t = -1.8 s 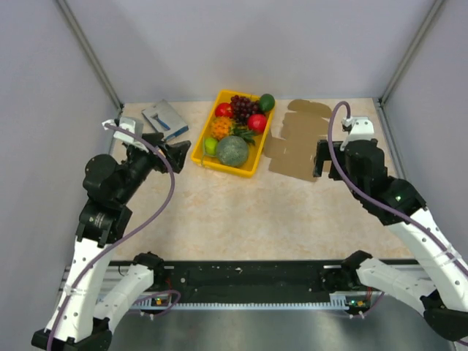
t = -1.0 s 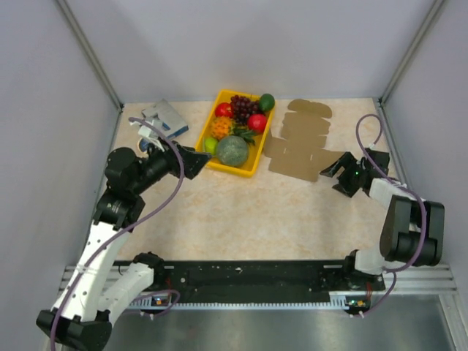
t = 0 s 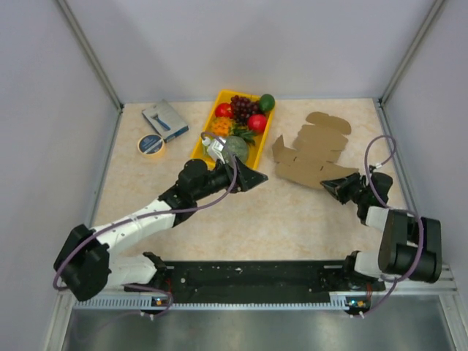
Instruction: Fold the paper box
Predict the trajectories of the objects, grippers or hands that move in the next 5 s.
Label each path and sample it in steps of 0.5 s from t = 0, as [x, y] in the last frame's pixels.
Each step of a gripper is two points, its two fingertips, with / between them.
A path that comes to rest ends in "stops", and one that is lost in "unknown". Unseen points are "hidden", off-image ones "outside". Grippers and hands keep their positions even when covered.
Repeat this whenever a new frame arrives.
brown cardboard box blank: [314, 153] [313, 162] [311, 166] [310, 169] [308, 173] [302, 188] [294, 192] [288, 194] [287, 195] [279, 194] [265, 191]
robot's left gripper: [255, 178]/[267, 177] [280, 195]/[289, 184] [292, 191]/[300, 182] [291, 201]/[297, 191] [294, 196]/[295, 196] [273, 207]/[273, 207] [259, 200]/[259, 200] [256, 199]/[256, 199] [254, 196]/[255, 197] [252, 197]/[255, 200] [216, 175]/[234, 187]
robot's right gripper: [321, 182]/[321, 182] [321, 188]/[321, 188] [317, 196]/[317, 196] [317, 195]/[317, 195] [315, 203]/[316, 209] [322, 193]/[334, 204] [299, 184]/[316, 182] [283, 179]/[297, 160] [276, 190]/[291, 166] [284, 165]/[286, 162] [293, 156]/[293, 155]

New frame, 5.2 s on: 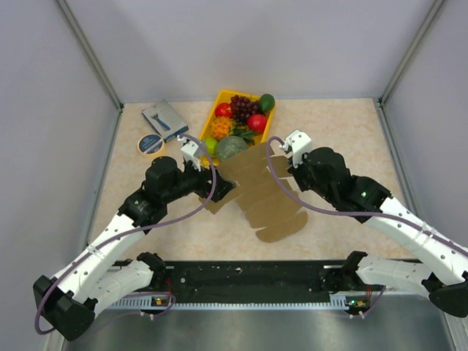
brown cardboard box blank: [258, 190] [254, 200] [253, 201] [255, 206] [265, 210] [270, 213] [268, 213] [270, 216] stops
robot's left gripper: [217, 174]/[234, 184] [228, 172]/[229, 172] [233, 171]/[233, 171] [238, 180]/[238, 180] [222, 165]/[236, 175] [226, 195]/[238, 201] [244, 200]/[254, 206] [247, 203]/[259, 210] [253, 205]/[259, 209] [259, 207]/[259, 207] [259, 203]/[260, 203]
robot's right gripper: [294, 168]/[294, 168] [292, 188]/[297, 185] [272, 170]/[290, 149] [256, 178]/[260, 159] [263, 176]/[264, 176] [280, 178]/[281, 178] [287, 179]/[287, 179] [289, 182]/[289, 182] [288, 183]/[289, 183] [291, 184]/[291, 183] [283, 188]/[283, 188]

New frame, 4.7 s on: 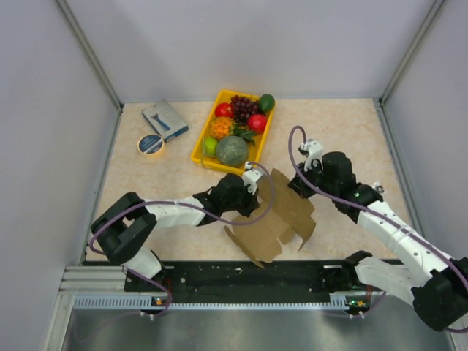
brown cardboard box blank: [273, 216] [268, 220] [263, 224] [262, 225] [260, 223] [264, 216] [265, 207] [264, 200] [261, 200] [274, 202] [286, 203]
robot's left gripper: [259, 205]/[259, 205] [256, 204]/[260, 207] [247, 191]/[257, 199] [258, 177]/[267, 187] [263, 181]/[264, 182] [258, 181]/[258, 181] [253, 169]/[253, 169] [251, 171]/[251, 171] [251, 171]/[251, 171] [246, 178]/[255, 183] [223, 187]/[234, 192]
robot's right gripper: [288, 184]/[289, 184] [282, 191]/[283, 191] [281, 193]/[281, 193] [279, 194]/[279, 194] [278, 191]/[278, 191] [268, 189]/[290, 180] [263, 174]/[275, 192] [277, 167]/[280, 183] [274, 167]/[276, 176] [276, 169]/[277, 169] [286, 183]/[286, 183]

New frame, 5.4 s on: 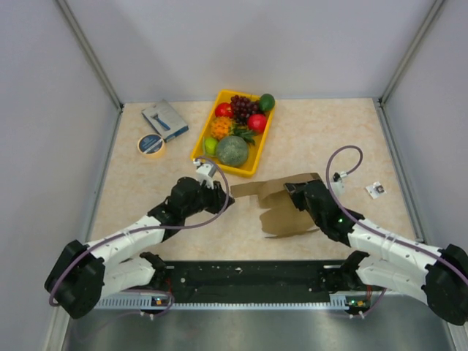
robot's left gripper: [230, 199]/[234, 200] [249, 207]/[249, 207] [264, 202]/[264, 202] [277, 198]/[277, 198] [237, 192]/[246, 195] [234, 188]/[237, 189] [259, 204]/[262, 205] [250, 207]/[257, 212] [268, 201]/[272, 203] [253, 208]/[255, 209] [259, 202]/[259, 202]

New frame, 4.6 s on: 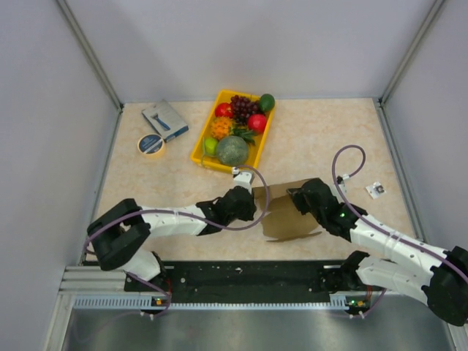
brown cardboard box blank: [290, 208] [290, 208] [290, 208] [293, 208] [294, 208] [292, 208] [290, 208] [294, 207] [297, 207] [301, 207] [305, 207]
robot's left gripper: [253, 208]/[255, 208] [259, 202]/[259, 202] [256, 208]/[257, 208] [269, 201]/[270, 201] [269, 205]/[274, 206] [255, 200]/[260, 202] [235, 185]/[238, 185] [262, 198]/[263, 199] [271, 205]/[275, 208] [270, 211]/[275, 215] [273, 213]/[279, 218]

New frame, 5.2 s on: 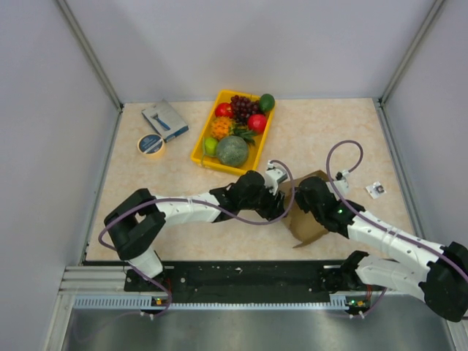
brown cardboard box blank: [307, 208] [309, 210] [310, 208] [311, 206] [311, 206] [311, 205] [310, 202] [307, 200] [304, 200] [291, 207] [277, 212]
robot's left gripper: [278, 207]/[286, 214] [277, 204]/[286, 211] [276, 204]/[285, 212] [276, 205]/[285, 213] [279, 203]/[288, 211] [284, 189]/[294, 195] [279, 190]/[293, 199] [247, 185]/[263, 190] [254, 191]/[266, 194] [258, 185]/[258, 185] [247, 187]/[247, 187]
robot's right gripper: [293, 190]/[293, 190] [293, 190]/[293, 191] [295, 195]/[299, 200] [294, 206]/[304, 214] [298, 224]/[299, 225] [298, 224]/[299, 225] [298, 219]/[302, 222] [294, 169]/[314, 175] [281, 158]/[303, 155] [288, 159]/[302, 151] [283, 173]/[293, 164]

